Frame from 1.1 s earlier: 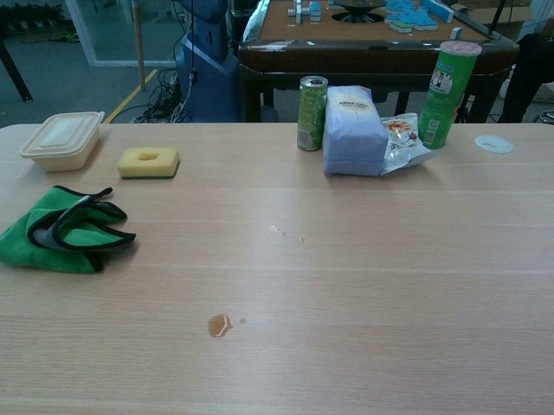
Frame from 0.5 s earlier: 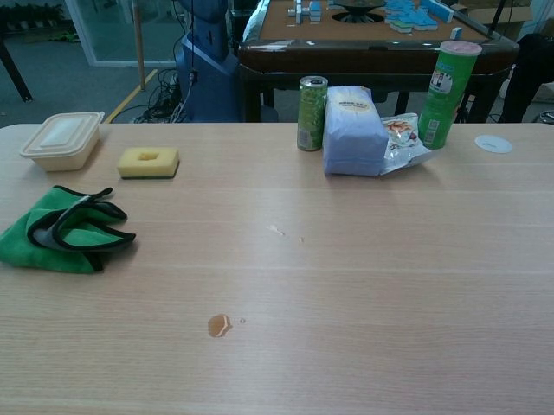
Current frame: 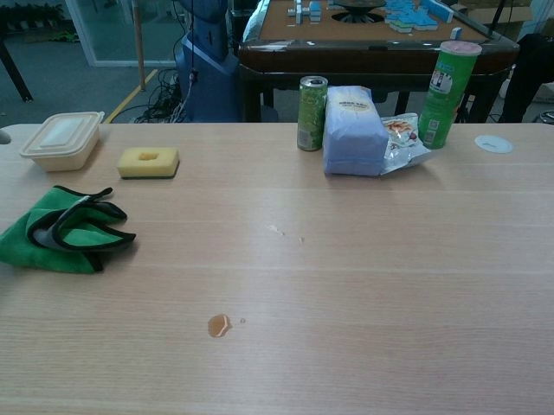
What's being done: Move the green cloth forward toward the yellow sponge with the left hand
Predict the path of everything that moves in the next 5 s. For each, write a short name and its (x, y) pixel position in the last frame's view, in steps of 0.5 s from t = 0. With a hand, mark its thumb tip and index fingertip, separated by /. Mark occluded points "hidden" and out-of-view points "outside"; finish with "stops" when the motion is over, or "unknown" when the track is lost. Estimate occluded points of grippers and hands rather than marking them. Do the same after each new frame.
green cloth with black trim: (66, 233) (66, 233) (67, 234) (67, 246) (92, 272) (133, 321) (180, 348) (198, 330) (186, 306) (194, 330) (197, 268)
left robot hand: (0, 199)/(10, 139) (10, 234)/(65, 178) (33, 245)/(81, 193) (60, 245)/(80, 223) (97, 278)/(118, 252) (142, 342)/(170, 311) (195, 375)/(223, 341) (209, 349)/(234, 316) (192, 319)/(214, 289) (199, 347)/(226, 313) (204, 270)/(222, 237)

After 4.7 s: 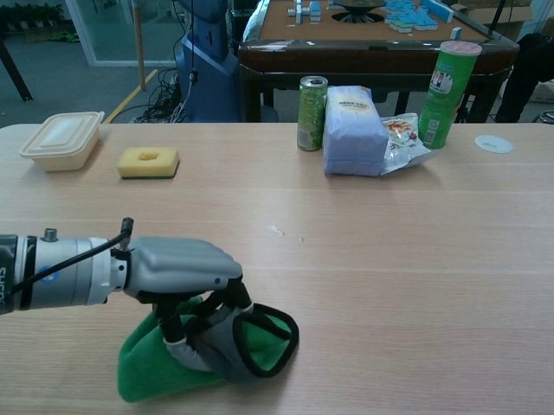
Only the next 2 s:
green cloth with black trim: (203, 349) (192, 214) (146, 162) (156, 201) (156, 201)
left robot hand: (209, 369)/(241, 333) (200, 203)/(210, 174) (155, 151)/(161, 126) (141, 162)/(166, 102) (85, 164)/(112, 93)

